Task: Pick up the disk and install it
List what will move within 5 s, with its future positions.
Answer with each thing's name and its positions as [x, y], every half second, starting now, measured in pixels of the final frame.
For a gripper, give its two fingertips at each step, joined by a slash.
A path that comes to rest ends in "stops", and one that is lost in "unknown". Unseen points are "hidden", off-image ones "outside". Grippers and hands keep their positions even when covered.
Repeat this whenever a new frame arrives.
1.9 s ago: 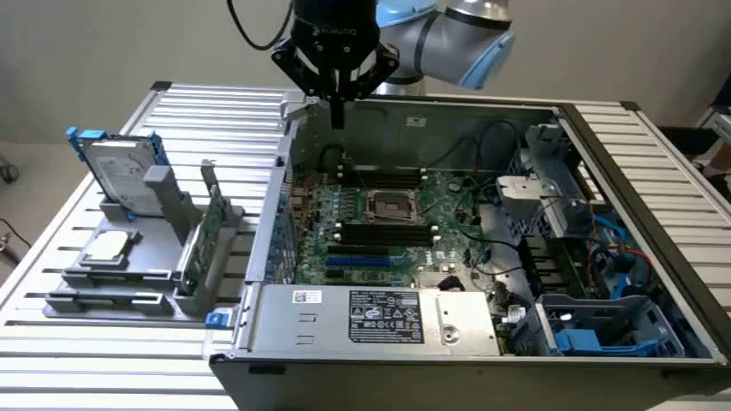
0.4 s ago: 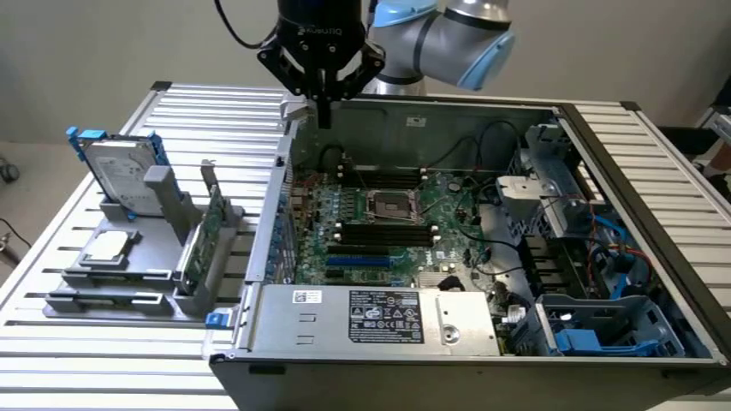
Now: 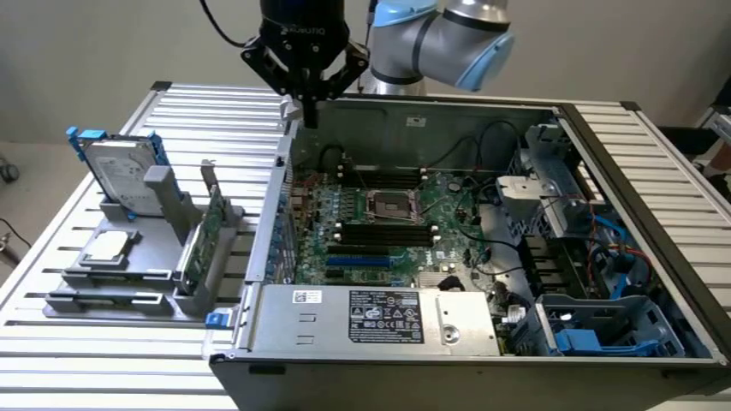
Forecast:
gripper: [319, 130]/[319, 130] [300, 130]/[300, 130] [281, 129]/[281, 129] [261, 129]/[261, 129] [242, 128]/[241, 128] [223, 127]/[222, 127] [204, 124]/[204, 124] [186, 120]/[185, 120] [168, 117]/[167, 117] [149, 115]/[149, 115] [131, 113]/[131, 113]

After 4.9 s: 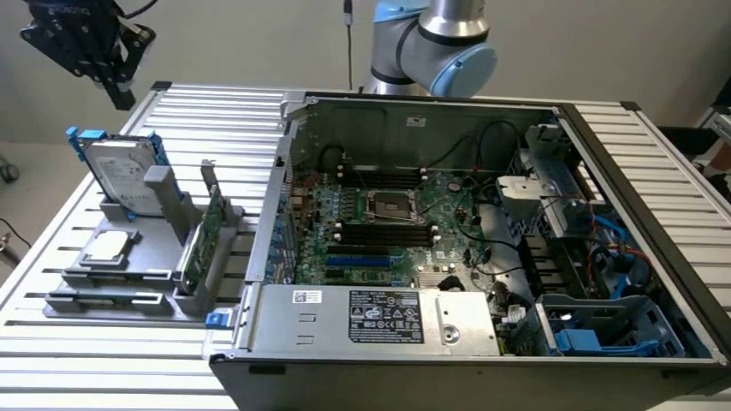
gripper: [135, 113]/[135, 113] [117, 112]/[117, 112] [99, 112]/[99, 112] [82, 112]/[82, 112] [73, 109]/[73, 109] stops

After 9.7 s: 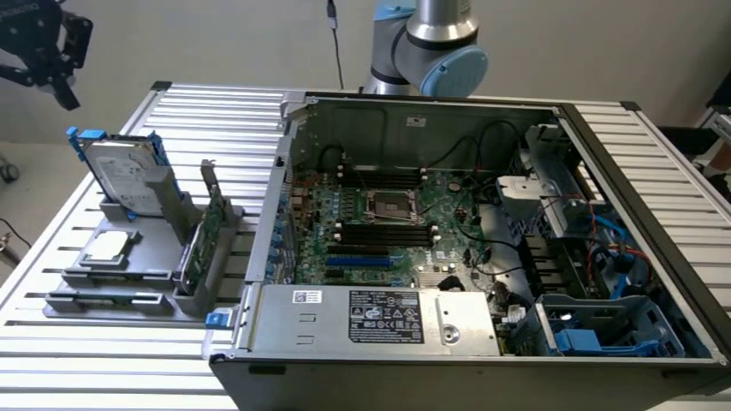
gripper: [76, 113]/[75, 113] [77, 114]/[76, 114] [78, 115]/[77, 115] [79, 117]/[78, 117] [80, 119]/[79, 119] [81, 121]/[81, 121] [83, 123]/[82, 123] stops

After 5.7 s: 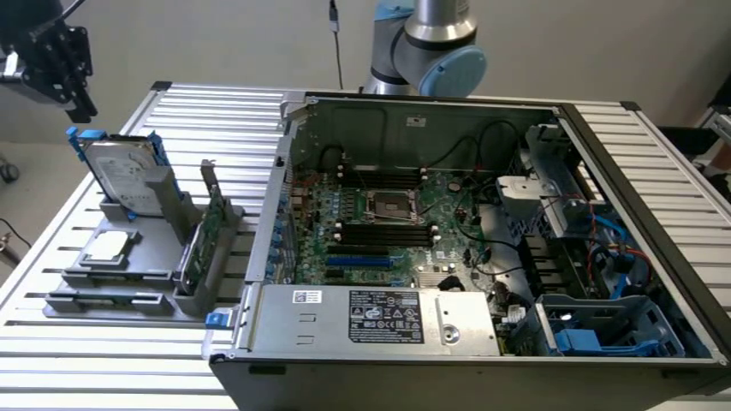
gripper: [92, 122]/[89, 126] [97, 118]/[87, 133] [100, 122]/[87, 141] [103, 128]/[90, 146] [106, 133]/[94, 152] [108, 138]/[96, 157] [110, 143]/[98, 162] [113, 146]/[102, 165] [114, 151]/[103, 169] stops

